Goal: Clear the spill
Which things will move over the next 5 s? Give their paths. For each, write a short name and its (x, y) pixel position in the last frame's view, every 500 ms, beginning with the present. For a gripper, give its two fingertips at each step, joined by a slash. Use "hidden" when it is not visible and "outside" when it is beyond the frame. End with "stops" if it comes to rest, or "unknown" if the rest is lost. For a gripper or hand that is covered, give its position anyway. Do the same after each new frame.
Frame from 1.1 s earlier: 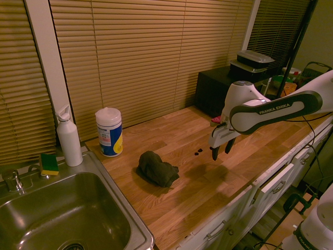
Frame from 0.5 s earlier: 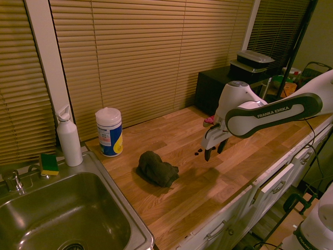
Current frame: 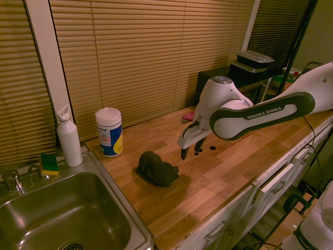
dark green cloth: (158, 169) (158, 169) (158, 169) (158, 169) (158, 169) (159, 169) (166, 166) (177, 161) (190, 155) (203, 148) (212, 142)
gripper: (199, 149)/(186, 157) (174, 153)/(161, 161) (162, 157)/(147, 166) (163, 161)/(147, 169) (162, 165)/(149, 171) (161, 165)/(153, 169) (167, 162)/(164, 163) (182, 157)/(179, 157) (198, 150)/(195, 150) (209, 144)/(206, 145) (218, 142)/(216, 142)

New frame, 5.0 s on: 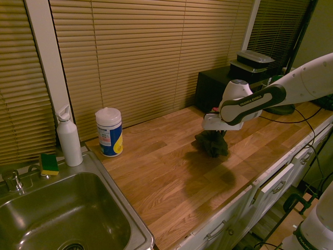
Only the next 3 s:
dark green cloth: (212, 142) (226, 140) (219, 144) (211, 147) (198, 151) (180, 158) (165, 165)
gripper: (218, 142)/(216, 142) (232, 141)/(230, 141) (230, 140)/(227, 140) (216, 143)/(213, 143) (204, 145)/(201, 146) (182, 151)/(179, 152) (166, 158)/(163, 159)

